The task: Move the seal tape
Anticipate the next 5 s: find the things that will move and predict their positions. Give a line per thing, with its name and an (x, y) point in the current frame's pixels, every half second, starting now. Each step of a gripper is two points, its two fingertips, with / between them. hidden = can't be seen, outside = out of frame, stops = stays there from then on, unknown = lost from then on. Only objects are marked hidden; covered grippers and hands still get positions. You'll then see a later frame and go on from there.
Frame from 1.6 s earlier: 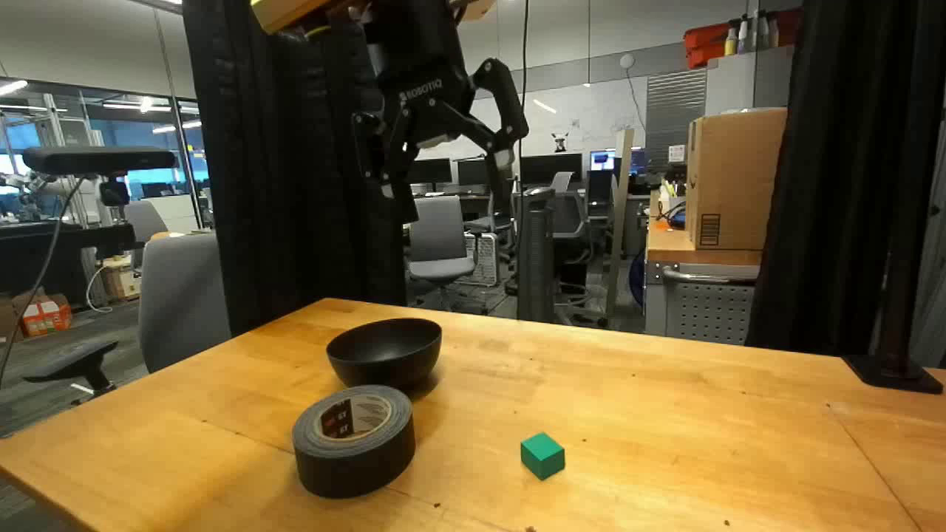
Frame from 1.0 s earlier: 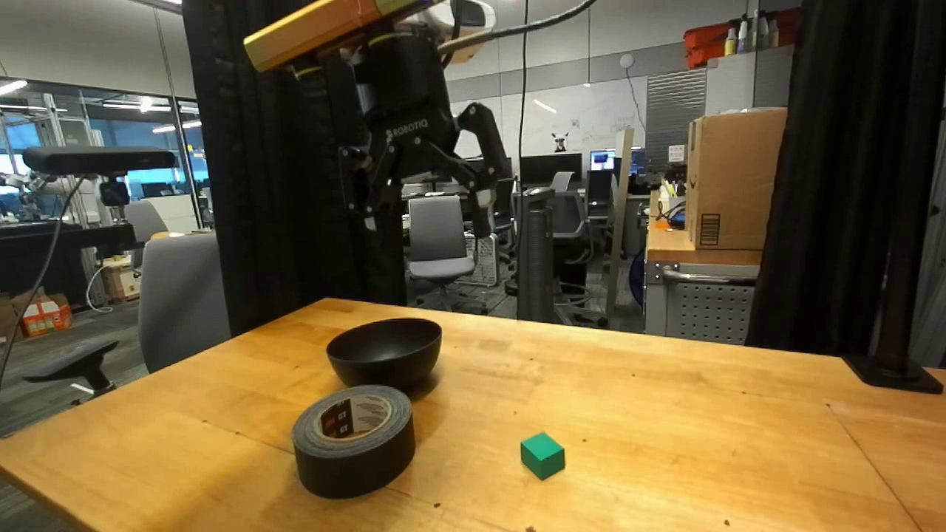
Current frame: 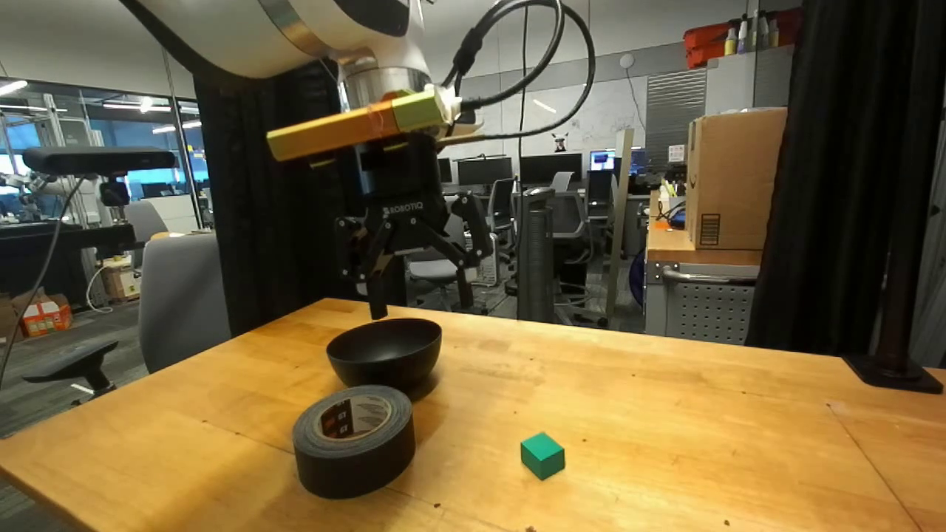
black tape roll: (353, 440) (353, 440) (353, 440) (354, 440) (358, 440) (363, 441) (380, 444) (399, 444) (439, 402) (495, 356) (571, 376)
gripper: (466, 307)/(384, 317) (438, 333)/(360, 344) (419, 360)/(344, 365) (429, 383)/(356, 386) (447, 414)/(374, 415) (460, 422)/(394, 422) (446, 438)/(420, 438) (456, 436)/(430, 437) (500, 385)/(473, 389) (550, 329)/(522, 336) (653, 357)/(617, 363)

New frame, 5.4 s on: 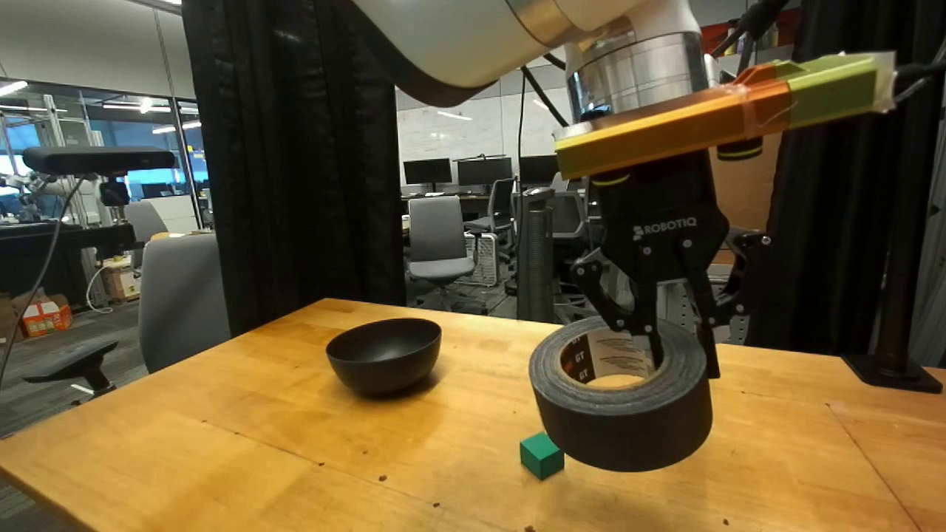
black tape roll: (621, 392) (607, 394) (625, 405) (663, 439) (673, 447) (678, 457) (695, 470) (702, 478) stops
gripper: (708, 375)/(666, 379) (687, 377)/(648, 381) (701, 389)/(664, 393) (746, 431)/(706, 432) (755, 439)/(716, 441) (755, 454)/(717, 454) (772, 471)/(734, 471) (781, 482)/(741, 481) (794, 484)/(724, 482) stops

